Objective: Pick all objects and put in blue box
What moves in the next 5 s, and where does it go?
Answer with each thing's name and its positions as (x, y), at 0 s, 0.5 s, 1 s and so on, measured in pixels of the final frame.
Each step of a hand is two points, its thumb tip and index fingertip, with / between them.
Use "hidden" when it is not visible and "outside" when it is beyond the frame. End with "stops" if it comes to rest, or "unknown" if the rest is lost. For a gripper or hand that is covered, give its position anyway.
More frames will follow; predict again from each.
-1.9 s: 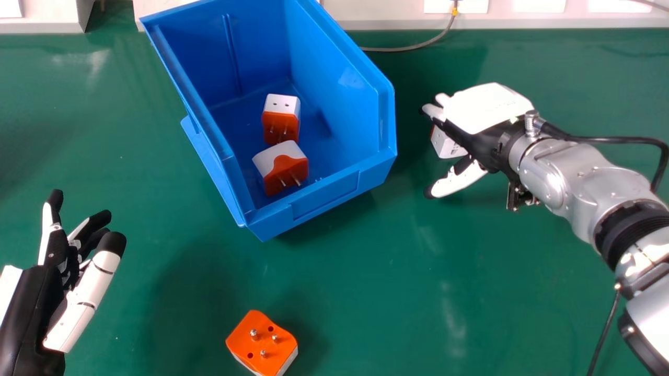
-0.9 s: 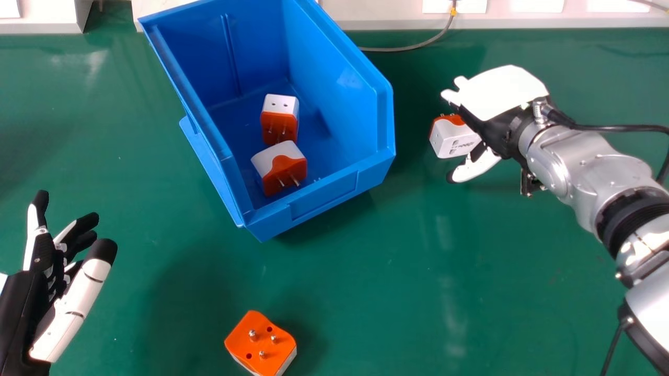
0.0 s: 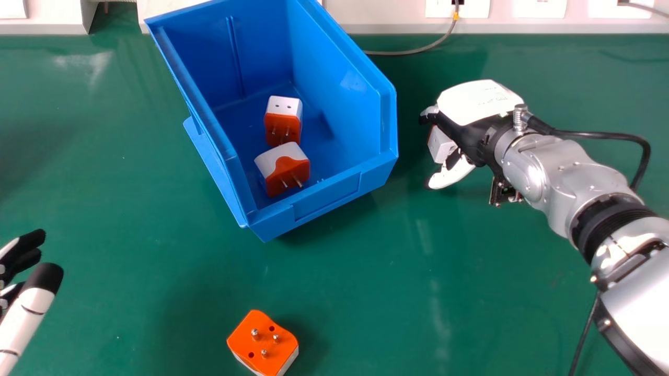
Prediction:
orange and white plug adapter: (454, 140) (452, 142) (453, 151) (456, 170) (458, 182) (462, 170) (471, 142) (470, 139) (438, 170) (378, 162) (322, 111)
left robot hand: (52, 268)/(0, 211) (49, 267)/(0, 208) (46, 268)/(0, 208) (44, 271)/(0, 212) (44, 272)/(0, 212) (57, 263)/(1, 201) (87, 251)/(13, 192) (118, 237)/(45, 187) (148, 223)/(76, 172) (163, 218)/(90, 166) (167, 217)/(94, 165)
right robot hand: (430, 185)/(422, 119) (432, 184)/(424, 121) (435, 188)/(427, 128) (440, 198)/(434, 144) (442, 204)/(439, 154) (444, 192)/(445, 142) (450, 164)/(455, 113) (447, 165)/(451, 107) (415, 202)/(412, 130) (356, 197)/(347, 118) (300, 142)/(291, 67)

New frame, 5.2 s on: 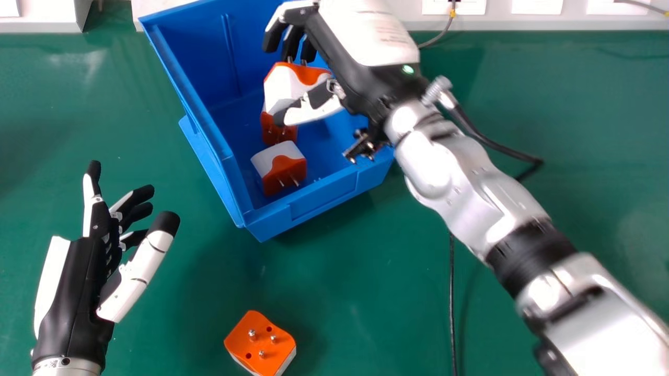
orange and white plug adapter: (299, 91) (305, 118) (297, 136) (284, 137) (284, 149) (293, 160) (300, 160) (309, 159) (306, 142) stops
orange and white plug adapter: (281, 168) (281, 168) (281, 168) (281, 168) (281, 168) (280, 169) (277, 168) (271, 164) stops
left robot hand: (169, 217)/(95, 165) (172, 221)/(96, 169) (178, 223)/(97, 172) (182, 222)/(100, 169) (183, 223)/(101, 169) (184, 222)/(102, 168) (185, 218)/(103, 165) (185, 215)/(103, 164) (185, 213)/(106, 164) (188, 215)/(109, 167) (186, 218)/(109, 170)
right robot hand: (278, 120)/(269, 47) (288, 145)/(275, 85) (284, 163)/(269, 110) (271, 165)/(256, 111) (267, 176)/(251, 116) (268, 184)/(251, 95) (266, 176)/(249, 54) (268, 158)/(256, 31) (280, 158)/(297, 0) (300, 228)/(326, 51) (320, 351)/(320, 195)

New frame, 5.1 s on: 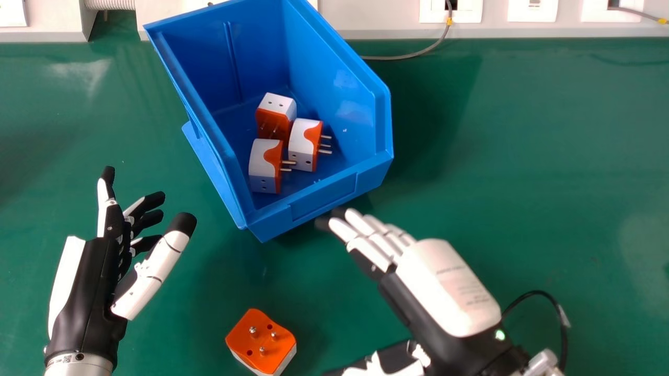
orange and white plug adapter: (261, 344) (261, 344) (261, 344) (260, 343) (255, 343) (250, 339) (244, 338) (230, 330) (238, 333) (278, 365) (316, 331)
left robot hand: (186, 218)/(109, 170) (185, 217)/(107, 167) (182, 215)/(103, 166) (179, 212)/(101, 167) (175, 213)/(100, 170) (174, 212)/(99, 168) (172, 210)/(100, 167) (176, 206)/(106, 164) (174, 201)/(106, 160) (174, 197)/(106, 156) (174, 194)/(108, 155)
right robot hand: (324, 375)/(319, 223) (316, 375)/(272, 293) (304, 375)/(227, 300) (298, 375)/(206, 306) (281, 375)/(191, 300) (273, 375)/(187, 299) (271, 373)/(199, 315) (259, 360)/(201, 312) (266, 367)/(211, 311) (309, 375)/(252, 340) (341, 354)/(291, 301)

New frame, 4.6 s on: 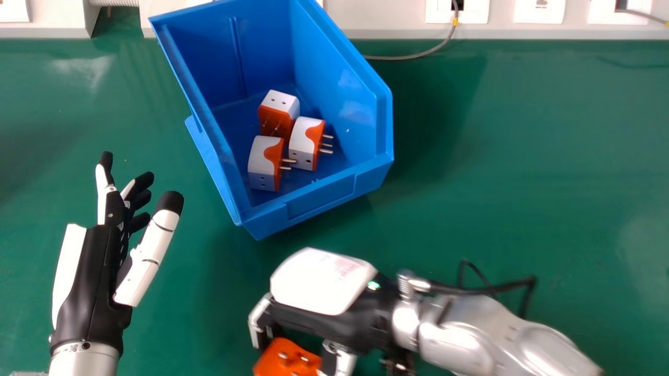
orange and white plug adapter: (287, 373) (323, 320) (328, 251) (290, 161) (264, 102) (250, 91) (258, 103) (266, 114) (256, 119) (235, 105) (231, 101)
orange and white plug adapter: (278, 115) (275, 115) (274, 115) (274, 115) hidden hidden hidden hidden (272, 108) (279, 103) (283, 99)
right robot hand: (320, 375)/(261, 347) (347, 348)/(299, 290) (345, 295)/(305, 218) (304, 206)/(268, 126) (277, 147)/(244, 68) (267, 133)/(233, 59) (278, 140)/(244, 72) (284, 150)/(254, 82) (271, 150)/(253, 76) (258, 148)/(245, 38) (256, 128)/(244, 6)

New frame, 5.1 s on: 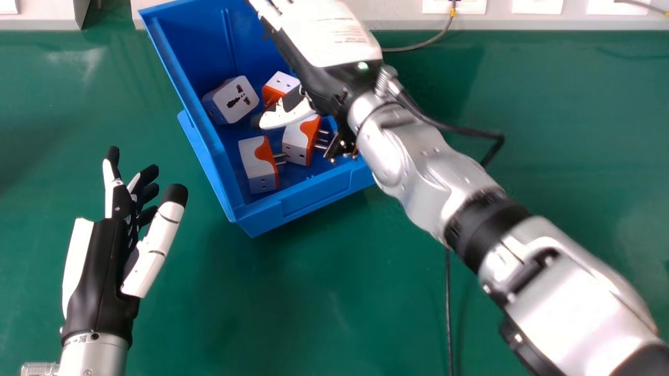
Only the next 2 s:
right robot hand: (256, 123)/(245, 0) (282, 167)/(295, 17) (396, 170)/(442, 70) (482, 171)/(528, 114) (508, 168)/(523, 132)

